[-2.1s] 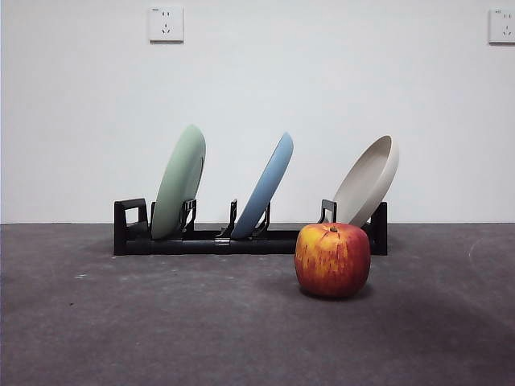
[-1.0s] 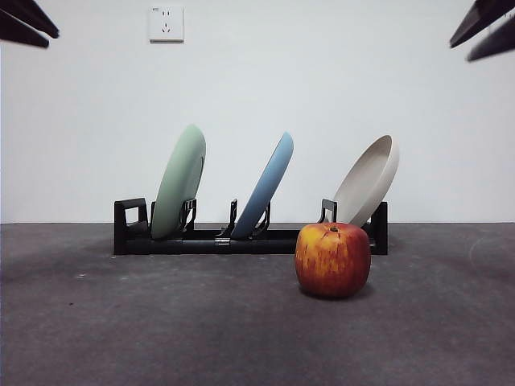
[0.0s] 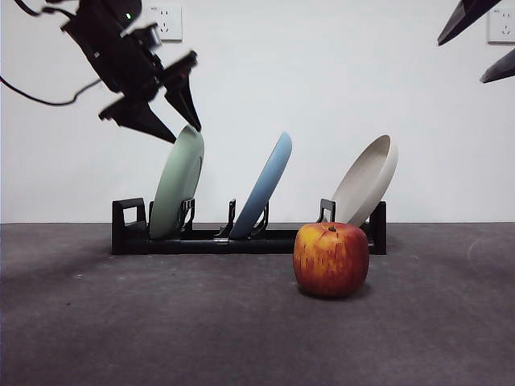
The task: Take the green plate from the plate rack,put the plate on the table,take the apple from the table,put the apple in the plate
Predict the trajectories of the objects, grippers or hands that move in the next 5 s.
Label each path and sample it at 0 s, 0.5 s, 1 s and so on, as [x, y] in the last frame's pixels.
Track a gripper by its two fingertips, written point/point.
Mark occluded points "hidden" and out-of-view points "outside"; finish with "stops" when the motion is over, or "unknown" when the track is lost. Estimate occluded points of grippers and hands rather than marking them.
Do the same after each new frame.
green plate: [179, 182] [179, 176] [161, 65] [160, 95] [173, 248] [176, 279] stops
red and yellow apple: [332, 260] [332, 260] [332, 260] [332, 260] [332, 260] [332, 260] [333, 260] [334, 255] [299, 222] [183, 183] [196, 250]
left gripper: [175, 142]/[200, 130] [195, 133]/[202, 134] [179, 12]/[185, 14] outside [220, 231]/[227, 236] [228, 260]/[239, 268] outside outside outside outside outside
right gripper: [439, 43]/[481, 81] [439, 43]/[481, 81] [439, 43]/[482, 81] [439, 44]/[482, 81] [439, 44]/[483, 82] [401, 64]/[453, 99] [324, 139]/[392, 156] [299, 263]/[370, 253] [263, 231]/[332, 223] [147, 192]/[214, 186] [161, 261]/[228, 250]

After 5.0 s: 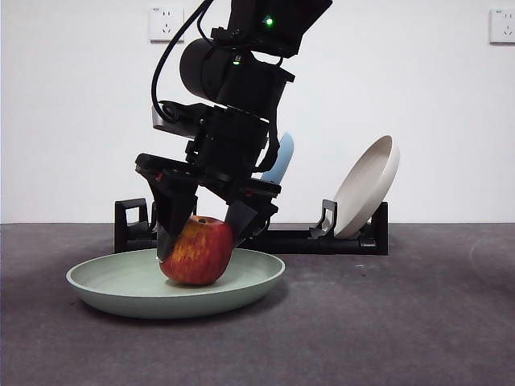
right gripper: [161, 261]/[228, 250] [157, 241]/[230, 240] outside outside [442, 133]/[445, 136] [459, 176]/[462, 183] [459, 176]/[462, 183] [459, 176]/[462, 183] [464, 168]/[467, 174] [492, 127]/[495, 133] outside

